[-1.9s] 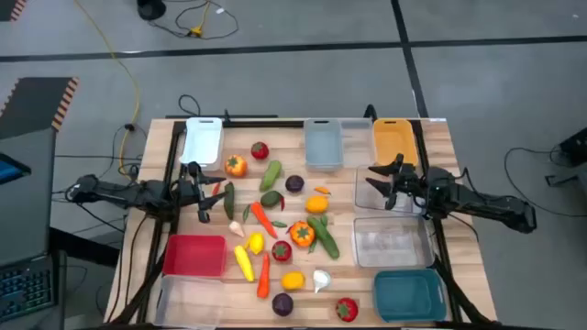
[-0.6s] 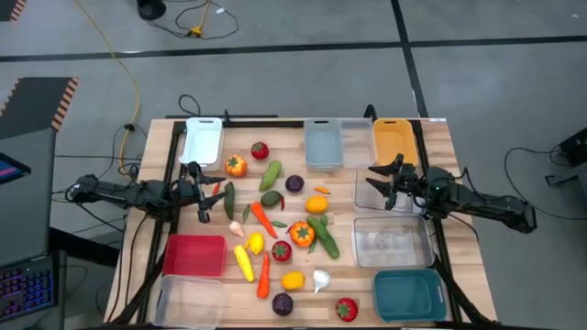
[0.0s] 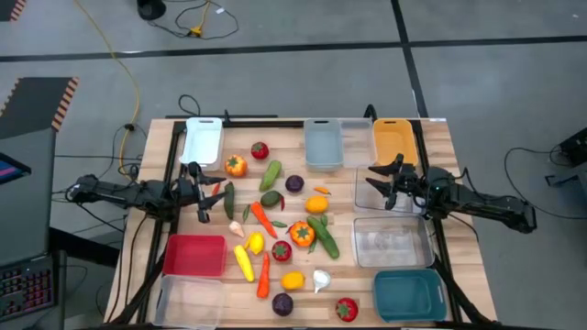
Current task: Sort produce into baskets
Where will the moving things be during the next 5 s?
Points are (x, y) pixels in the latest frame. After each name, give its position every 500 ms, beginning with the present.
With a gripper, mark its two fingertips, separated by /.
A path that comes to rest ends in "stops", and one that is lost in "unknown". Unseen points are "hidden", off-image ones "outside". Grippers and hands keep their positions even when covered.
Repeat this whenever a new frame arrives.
robot's left gripper: (227, 181)/(229, 192) (220, 167)/(227, 180) (217, 162)/(225, 178) (222, 152)/(232, 171) (243, 142)/(254, 161) (238, 142)/(250, 162) (236, 150)/(245, 169) (235, 150)/(242, 170) (232, 154)/(239, 174) (236, 156)/(241, 172) (241, 148)/(247, 163)

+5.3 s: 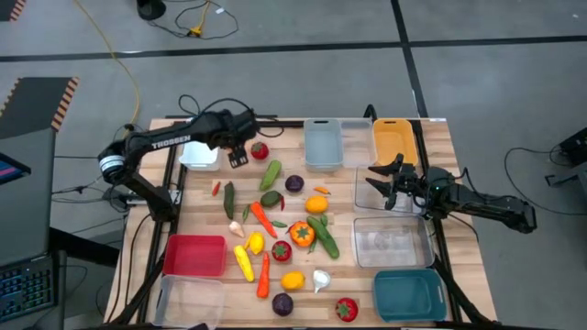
robot's left gripper: (231, 132)/(237, 148) (204, 120)/(216, 132) (202, 127)/(216, 138) (203, 126)/(217, 137) (207, 115)/(224, 128) (247, 120)/(257, 137) (257, 136)/(264, 154) (258, 140)/(264, 159) (258, 140)/(264, 159) (264, 137)/(269, 157) (259, 141)/(264, 160)

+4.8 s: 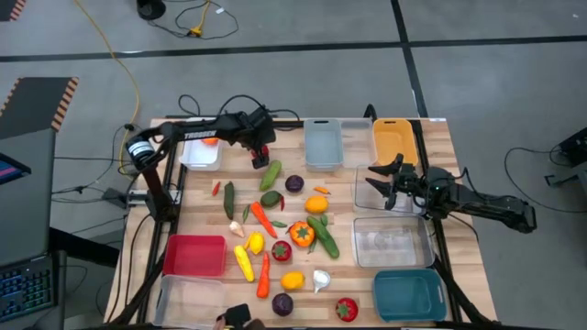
red tomato: (260, 150) (258, 148) (256, 146) (238, 138) (218, 136) (209, 144) (208, 150) (207, 154) (206, 155) (205, 155) hidden
robot's left gripper: (261, 139)/(267, 158) (259, 142)/(264, 158) (255, 139)/(259, 151) (238, 130)/(243, 143) (216, 128)/(225, 140) (205, 140)/(215, 151) (204, 141)/(214, 153) (204, 135)/(218, 151) (216, 141)/(228, 157) (219, 165)/(235, 180) (222, 181)/(241, 194)

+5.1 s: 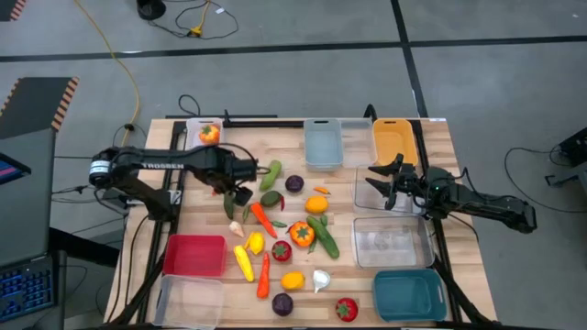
dark green cucumber: (229, 201) (229, 201) (229, 200) (229, 200) (229, 199) (213, 221) (197, 244) hidden (196, 264) stops
robot's left gripper: (219, 186)/(239, 199) (223, 198)/(240, 206) (224, 201)/(236, 206) (229, 202)/(235, 205) (241, 198)/(246, 202) (230, 214)/(234, 220) (201, 241)/(205, 248) (192, 249)/(196, 258) (192, 246)/(198, 261) (208, 247)/(211, 265) (247, 243)/(243, 262)

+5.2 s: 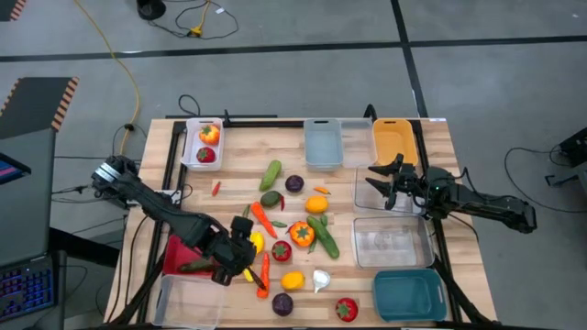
yellow corn cob: (244, 263) hidden hidden hidden hidden hidden hidden hidden (173, 301) stops
robot's left gripper: (251, 247)/(244, 265) (251, 253)/(241, 268) (251, 255)/(241, 267) (249, 257)/(244, 264) (255, 262)/(251, 271) (226, 290)/(225, 301) (190, 302)/(192, 315) (197, 291)/(199, 310) (245, 238)/(250, 254) (250, 220)/(259, 232) (244, 224)/(258, 236)

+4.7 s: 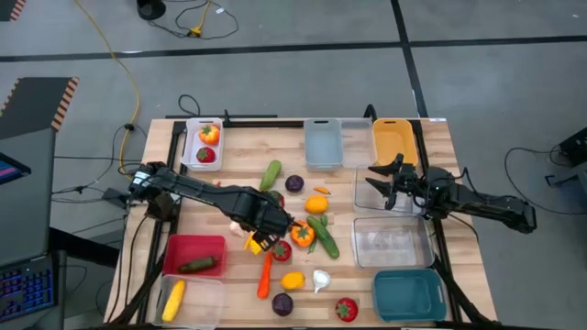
yellow lemon: (256, 242) (256, 242) (256, 242) (255, 242) (255, 242) (267, 228) hidden (335, 192) (344, 187) (351, 187) (356, 188)
robot's left gripper: (250, 217)/(261, 230) (247, 226)/(261, 238) (250, 231)/(263, 241) (251, 235)/(263, 245) (254, 236)/(261, 242) (268, 221)/(274, 230) (300, 203)/(304, 213) (332, 188)/(336, 199) (343, 182)/(346, 194) (353, 180)/(356, 192) (355, 182)/(358, 193)
robot's right gripper: (365, 178)/(368, 168) (365, 178)/(368, 168) (365, 178)/(368, 168) (365, 178)/(368, 168) (365, 178)/(368, 168) (365, 178)/(368, 168) (366, 180)/(368, 169) (371, 190)/(368, 177) (377, 197)/(371, 182) (368, 201)/(364, 185) (360, 202)/(357, 186)

